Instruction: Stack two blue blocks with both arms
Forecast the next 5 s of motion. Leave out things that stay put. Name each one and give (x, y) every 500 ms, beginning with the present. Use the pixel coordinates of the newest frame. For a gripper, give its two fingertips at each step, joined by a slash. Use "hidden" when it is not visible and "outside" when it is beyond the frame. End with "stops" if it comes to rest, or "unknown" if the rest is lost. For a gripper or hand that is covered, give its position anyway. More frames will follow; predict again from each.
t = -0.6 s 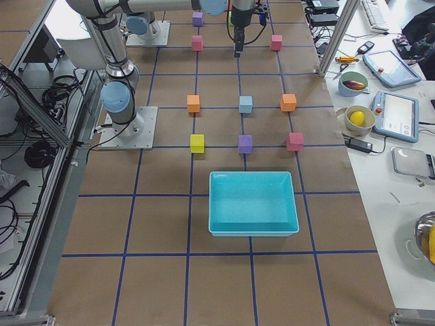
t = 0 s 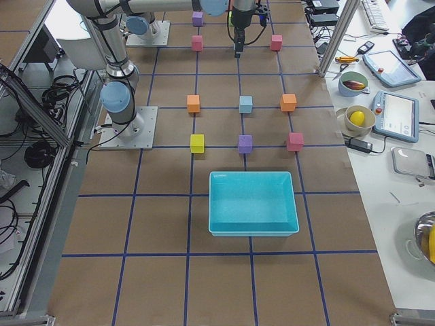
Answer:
light blue block: (245, 104) (245, 104) (245, 104) (245, 104) (245, 104) (245, 104) (251, 93) (258, 82) (259, 78) (260, 75) (262, 71)
left gripper: (237, 58)/(237, 52) (239, 62)/(239, 57) (240, 66)/(240, 61) (242, 76)/(242, 70) (244, 93)/(244, 85) (247, 109)/(247, 101) (253, 99)/(253, 91) (261, 87)/(260, 80) (262, 83)/(261, 76) (263, 79)/(262, 72) (264, 75)/(264, 68)
right gripper: outside outside outside outside outside (237, 44)/(237, 39) (238, 43)/(238, 37) (239, 41)/(239, 36) (241, 37)/(241, 32) (244, 33)/(244, 28) (246, 29)/(246, 24)

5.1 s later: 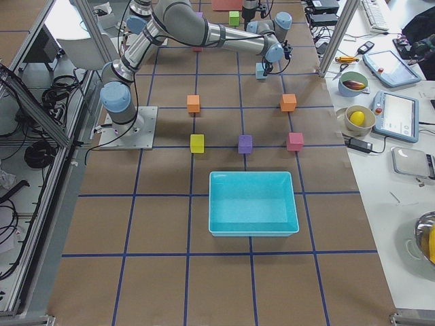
left gripper: (264, 74)/(264, 68) (267, 69)/(266, 63) (269, 64)/(268, 58) (267, 59)/(266, 54) (260, 57)/(260, 51) (252, 58)/(252, 53) (243, 59)/(243, 54) (237, 60)/(237, 55) (234, 60)/(235, 55) stops
right gripper: (246, 29)/(246, 24) (250, 32)/(250, 28) (254, 36)/(254, 31) (258, 41)/(258, 36) (260, 46)/(260, 41) (261, 53)/(261, 48) (261, 60)/(261, 54) (262, 64)/(262, 57) (263, 56)/(263, 50) (264, 49)/(264, 44) outside

